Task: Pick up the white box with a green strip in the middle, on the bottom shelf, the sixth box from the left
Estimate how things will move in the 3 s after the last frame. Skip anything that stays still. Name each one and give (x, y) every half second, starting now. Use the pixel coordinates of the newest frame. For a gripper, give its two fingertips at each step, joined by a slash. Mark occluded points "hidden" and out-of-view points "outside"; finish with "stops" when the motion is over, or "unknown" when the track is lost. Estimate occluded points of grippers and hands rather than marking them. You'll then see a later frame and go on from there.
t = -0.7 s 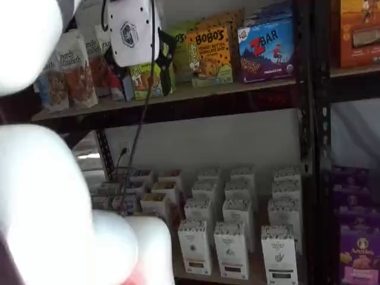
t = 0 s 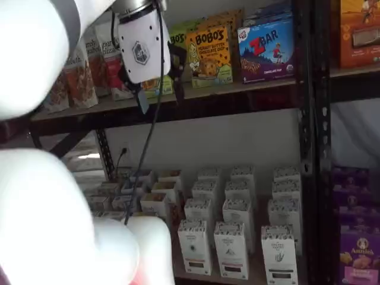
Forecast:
gripper: (148, 108)/(181, 100) (166, 143)/(198, 140) (189, 182)/(220, 179) (205, 208)/(235, 206) (216, 225)/(245, 224) (228, 231)/(256, 231) (233, 235)/(260, 235)

